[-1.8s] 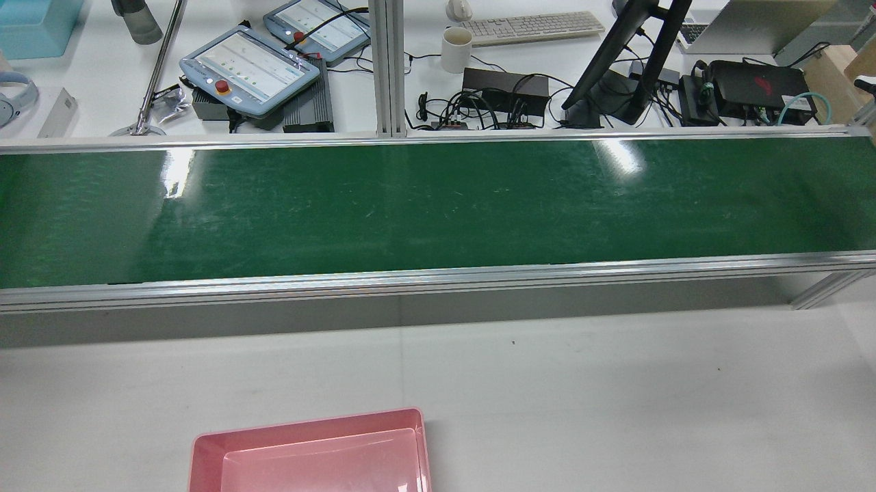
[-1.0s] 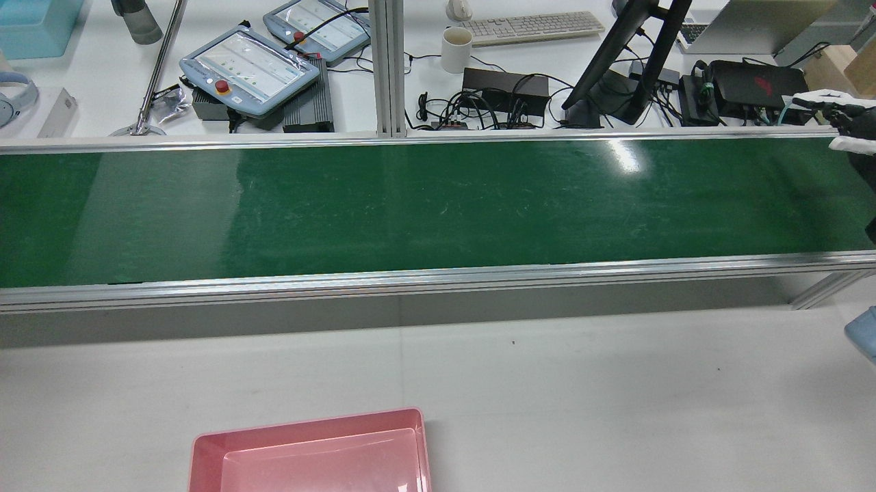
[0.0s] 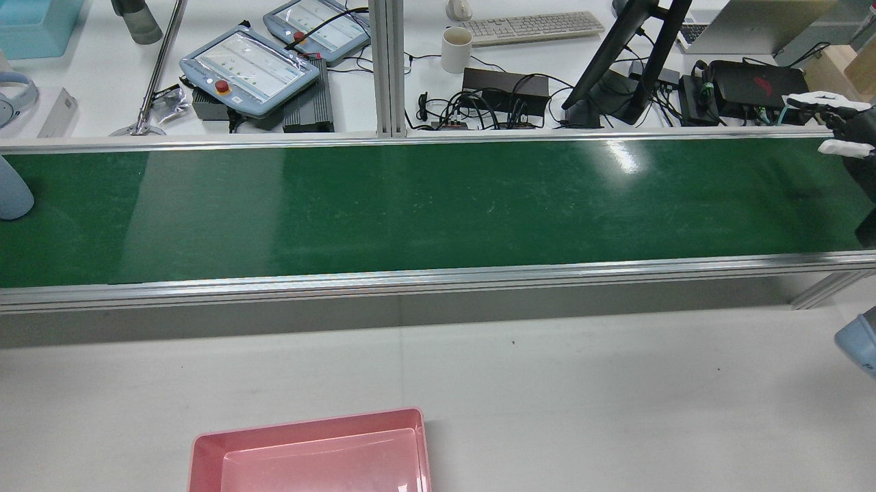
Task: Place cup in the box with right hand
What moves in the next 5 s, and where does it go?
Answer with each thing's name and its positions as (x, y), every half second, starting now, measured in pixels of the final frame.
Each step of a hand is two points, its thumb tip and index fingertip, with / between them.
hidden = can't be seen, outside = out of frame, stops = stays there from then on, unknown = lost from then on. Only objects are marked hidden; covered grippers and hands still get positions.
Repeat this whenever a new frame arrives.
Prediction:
blue plastic cup: (10, 187) (60, 178) (97, 175) (136, 174) (187, 173) (240, 171) (286, 170) (333, 168) (368, 167) (406, 166) (450, 165)
right robot hand: (819, 148)/(786, 100) (797, 159)/(767, 106) (796, 163)/(767, 109) (797, 164)/(768, 109) (795, 163)/(766, 109) (791, 163)/(763, 109) (789, 165)/(761, 110) (787, 167)/(760, 112) (783, 166)/(755, 113) stops

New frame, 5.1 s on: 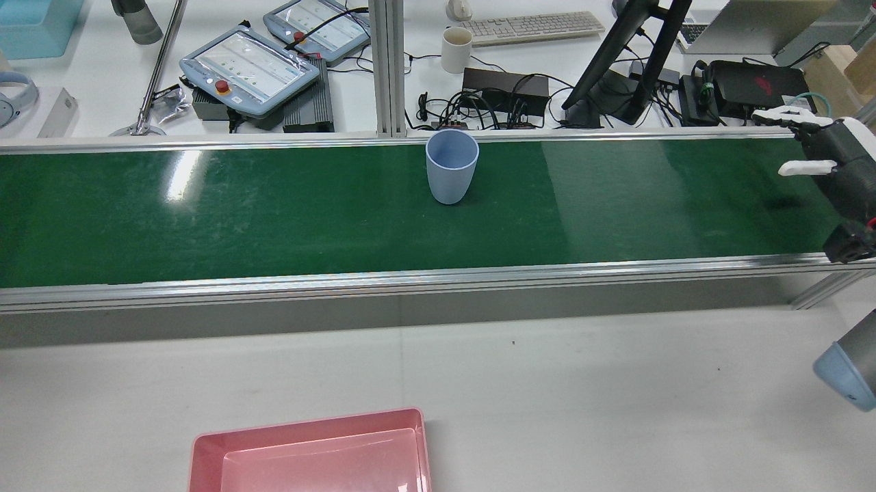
blue plastic cup: (450, 165) (486, 164) (546, 163) (578, 163) (610, 161) (664, 160) (697, 159) (725, 157) (752, 155) (768, 148) (784, 142)
right robot hand: (779, 171)/(751, 115) (777, 172)/(751, 116) (776, 174)/(750, 119) (776, 172)/(749, 120) (773, 172)/(745, 123) (767, 175)/(741, 127) (762, 174)/(737, 126) (758, 172)/(734, 125) (755, 169)/(733, 124) (760, 161)/(746, 120) (765, 153)/(758, 116)

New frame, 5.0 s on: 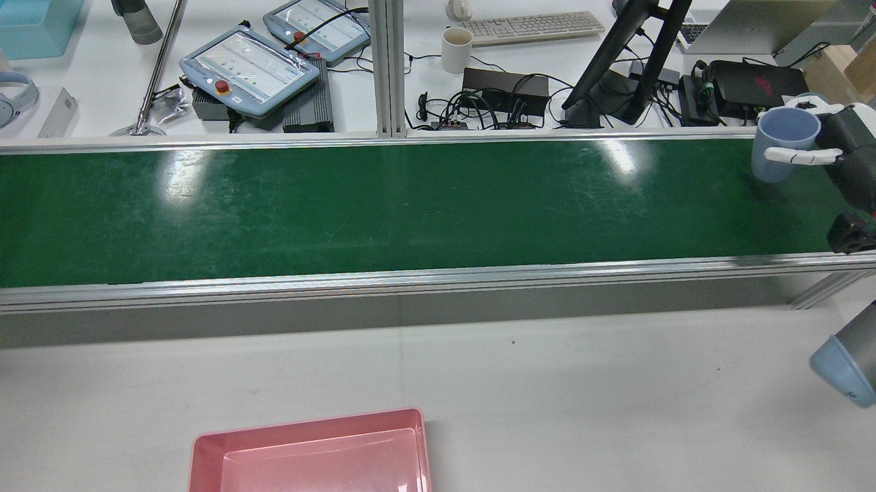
blue plastic cup: (784, 142) (771, 95) (543, 200) (449, 314) (383, 388) (338, 434) (298, 473) (247, 479) (238, 478) stops
right robot hand: (765, 153)/(758, 116) (750, 114)/(741, 61) (520, 254)/(500, 166) (427, 378)/(411, 275) (382, 428)/(368, 327) (373, 423)/(357, 336) (365, 420)/(348, 344) (498, 368)/(453, 254) (605, 256)/(556, 179) outside outside

